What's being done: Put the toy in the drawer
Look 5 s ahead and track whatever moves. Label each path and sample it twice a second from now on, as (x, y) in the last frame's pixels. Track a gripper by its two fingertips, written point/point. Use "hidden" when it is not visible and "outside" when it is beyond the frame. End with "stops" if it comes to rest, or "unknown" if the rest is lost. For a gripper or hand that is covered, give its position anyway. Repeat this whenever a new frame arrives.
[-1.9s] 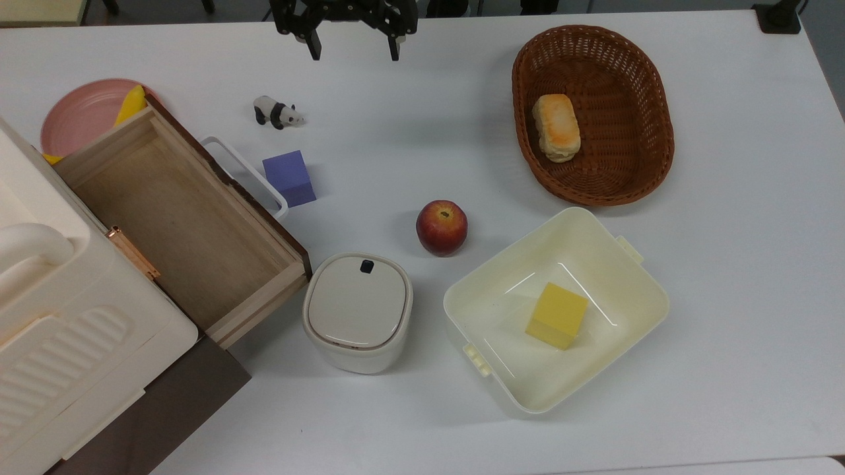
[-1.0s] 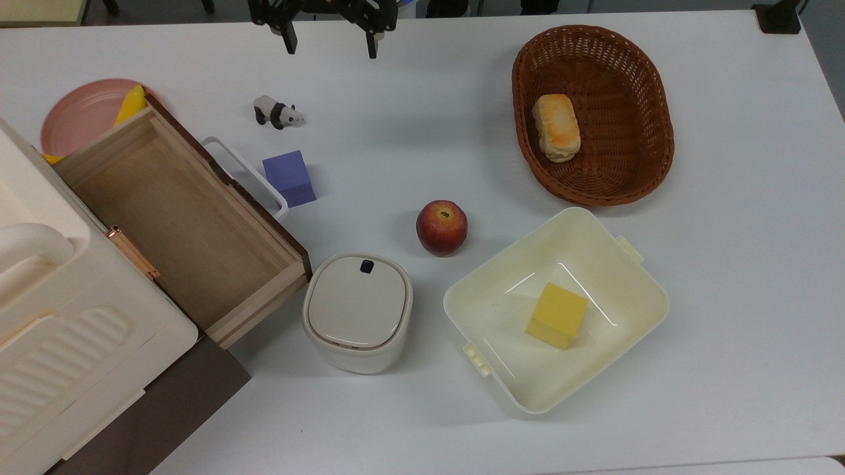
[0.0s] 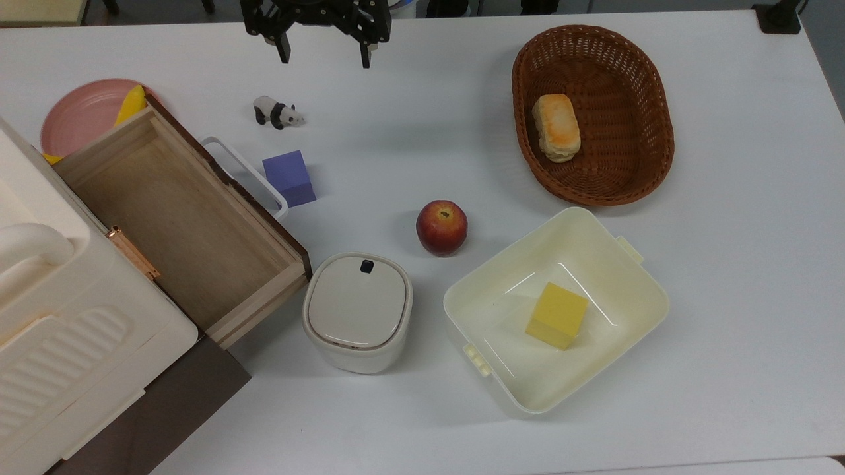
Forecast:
gripper: (288, 57)/(362, 62) (294, 68)/(368, 69) (303, 94)/(366, 72) (286, 85)/(337, 51) (262, 65)/(309, 32) (251, 86)/(293, 52) (255, 117)/(290, 80) (252, 125)/(284, 87) (255, 129)/(285, 89) (257, 129)/(284, 93) (264, 121)/(276, 105)

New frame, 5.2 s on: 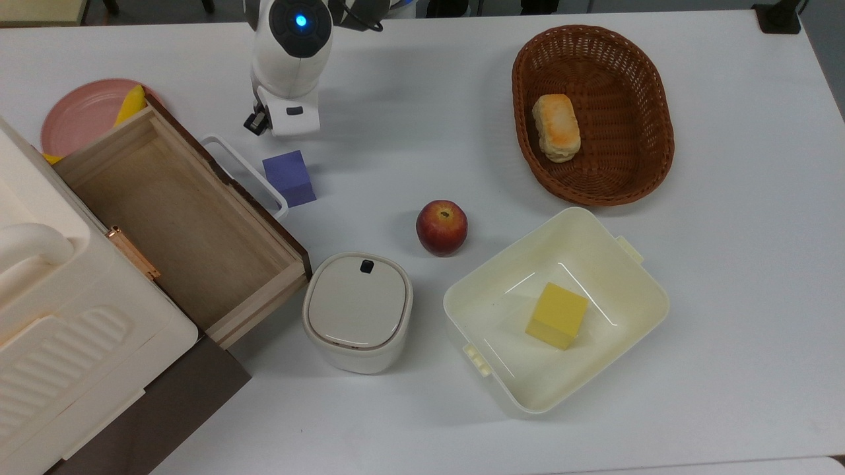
toy panda: hidden (292, 141) (312, 147) (260, 142) (162, 158) (156, 174) (166, 188) (180, 214) stops
gripper: (264, 122)/(276, 105) (270, 142)/(287, 127) (295, 153)/(318, 142) (243, 147)/(271, 139) (147, 159)/(179, 156) (143, 178)/(173, 175) (150, 188)/(182, 184) (135, 186)/(194, 179) (166, 158)/(240, 155) (286, 66)/(360, 67) (278, 44)/(352, 48)

